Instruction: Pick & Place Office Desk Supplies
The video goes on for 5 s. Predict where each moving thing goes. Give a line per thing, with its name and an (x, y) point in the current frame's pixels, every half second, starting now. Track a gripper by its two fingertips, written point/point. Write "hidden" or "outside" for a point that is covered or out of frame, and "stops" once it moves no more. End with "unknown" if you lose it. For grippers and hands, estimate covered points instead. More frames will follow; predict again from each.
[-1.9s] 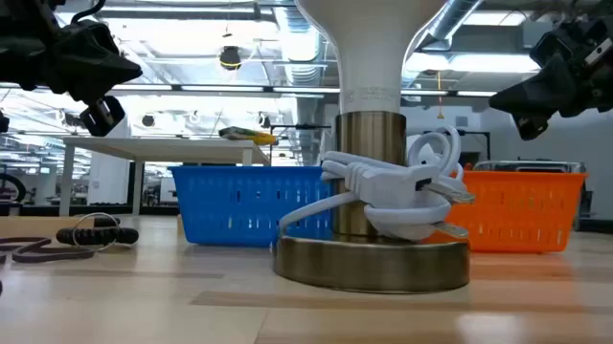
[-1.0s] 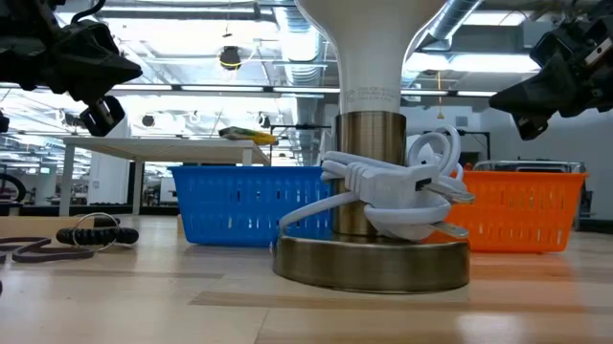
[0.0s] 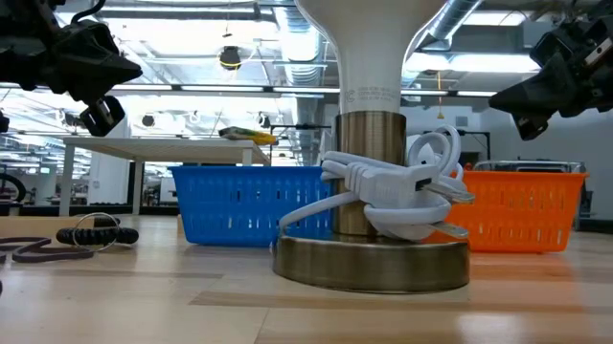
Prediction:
robot's left gripper: (140, 75)/(140, 73) (140, 75)/(140, 73) (140, 74)/(140, 73) (140, 75)/(140, 73) (140, 75)/(140, 73) (140, 74)/(140, 73) (140, 74)/(140, 73) (140, 75)/(140, 73) (143, 60)/(143, 59) (164, 16)/(164, 15) outside
robot's right gripper: (492, 102)/(490, 104) (492, 102)/(490, 104) (492, 102)/(490, 105) (492, 102)/(490, 105) (492, 102)/(490, 104) (492, 102)/(490, 104) (492, 102)/(490, 104) (492, 102)/(490, 104) (482, 38)/(481, 42) outside outside

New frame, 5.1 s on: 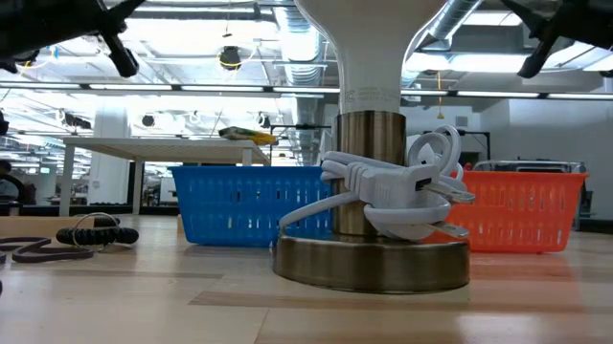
yellow and gray utility knife: (248, 136) (248, 136) (248, 136) (248, 136) (248, 136) (248, 136) (248, 136) (252, 132) (277, 95) hidden hidden
robot's left gripper: outside (164, 100)/(166, 85) (199, 154)/(210, 124) (224, 145)/(230, 118) (233, 143)/(237, 119) (237, 138)/(241, 115) (240, 138)/(243, 122) (240, 135)/(240, 133) (265, 89)/(265, 86) outside outside

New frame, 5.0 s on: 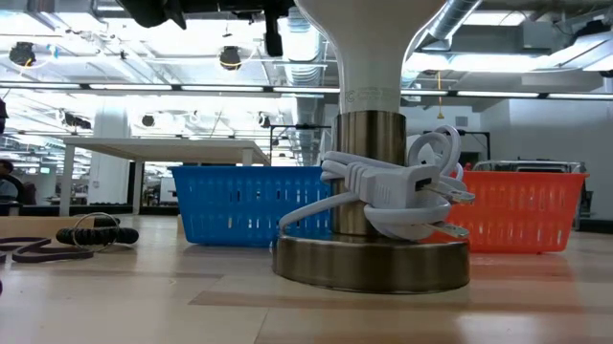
robot's right gripper: outside outside outside outside outside outside (445, 54)/(447, 57) (485, 112)/(487, 112) (482, 165)/(486, 161) (480, 168)/(492, 160) (415, 102)/(435, 111)

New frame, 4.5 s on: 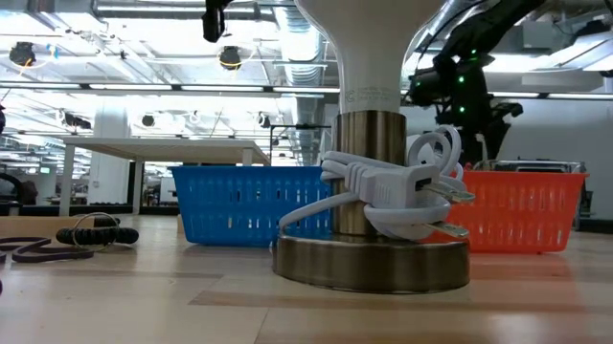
robot's right gripper: (480, 168)/(492, 160) (415, 102)/(435, 111) (368, 81)/(385, 97) (307, 86)/(323, 102) (323, 176)/(347, 184) (332, 202)/(359, 206) (342, 216)/(369, 218) (339, 224)/(366, 225) (341, 225)/(365, 225) (349, 224)/(352, 224) (360, 154)/(364, 155)

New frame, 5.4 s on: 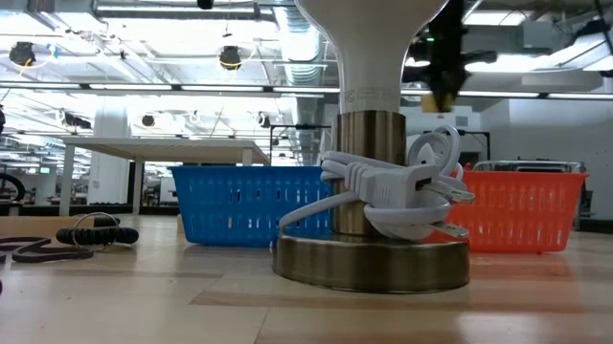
small yellow block: (437, 101) (509, 142) hidden hidden hidden hidden hidden hidden hidden hidden hidden
robot's right gripper: (441, 113)/(445, 112) (516, 152)/(521, 150) (489, 160)/(506, 157) (422, 125)/(446, 131) (365, 114)/(383, 127) (367, 165)/(382, 168) (412, 183)/(415, 180) (431, 178)/(426, 172) (446, 191)/(441, 185) (448, 207)/(442, 203) (442, 222)/(436, 218)

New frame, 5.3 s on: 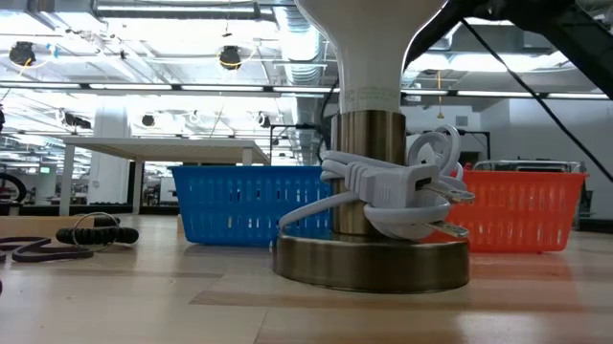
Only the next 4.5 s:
small tan item: hidden hidden hidden hidden hidden hidden hidden hidden (430, 132) (495, 166)
robot's right gripper: (426, 222)/(420, 217) (381, 183)/(382, 179) (354, 174)/(370, 175) (369, 205)/(396, 203) (367, 209)/(396, 206) (378, 227)/(408, 225) (386, 233)/(405, 232) (385, 200)/(397, 200) (425, 136)/(436, 136) (489, 167)/(503, 163)

